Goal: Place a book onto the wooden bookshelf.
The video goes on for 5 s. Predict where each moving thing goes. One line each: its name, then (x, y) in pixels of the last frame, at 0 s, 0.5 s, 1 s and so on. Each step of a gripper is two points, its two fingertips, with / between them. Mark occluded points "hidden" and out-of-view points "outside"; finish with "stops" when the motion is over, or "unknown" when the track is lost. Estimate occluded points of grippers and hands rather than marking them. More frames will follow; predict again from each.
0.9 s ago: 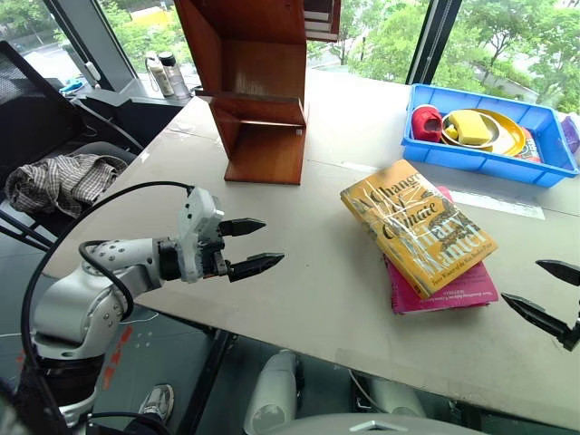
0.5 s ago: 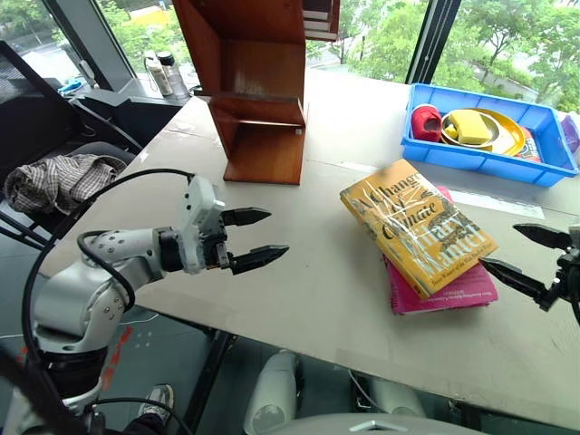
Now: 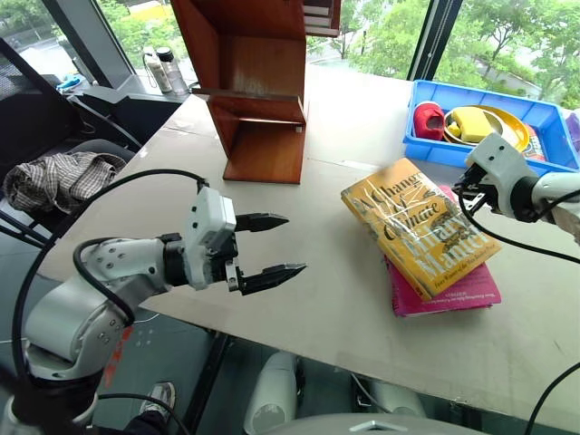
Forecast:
yellow hardcover book: (419, 226) (407, 229) (404, 230) (404, 231) (404, 231) (379, 219) (337, 190) (307, 53) (265, 50) (236, 75) (236, 75)
left gripper: (289, 220)/(306, 266) (287, 234)/(309, 277) (313, 235)/(331, 262) (347, 234)/(359, 241) (381, 232)/(386, 220) (353, 223)/(356, 212) (315, 188)/(320, 194) (296, 33)/(303, 32) (261, 33)/(262, 51) (252, 57)/(251, 83) (232, 76)/(245, 126)
right gripper: (439, 195)/(435, 217) (428, 206)/(432, 231) (454, 222)/(447, 253) (489, 238)/(466, 277) (524, 255)/(486, 302) (499, 245)/(465, 293) (467, 209)/(441, 253) (461, 174)/(435, 216) (457, 160)/(430, 202) (467, 159)/(438, 201) (489, 154)/(457, 198)

